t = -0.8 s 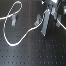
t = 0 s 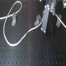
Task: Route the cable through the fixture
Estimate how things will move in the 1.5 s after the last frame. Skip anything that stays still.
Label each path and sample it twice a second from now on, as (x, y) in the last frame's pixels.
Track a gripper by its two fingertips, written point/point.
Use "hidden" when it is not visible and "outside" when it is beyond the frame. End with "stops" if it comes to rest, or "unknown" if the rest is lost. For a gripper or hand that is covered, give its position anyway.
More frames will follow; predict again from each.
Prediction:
robot gripper: (48, 12)/(54, 15) (53, 13)/(56, 14) (54, 16)/(59, 17) (54, 18)/(61, 19)

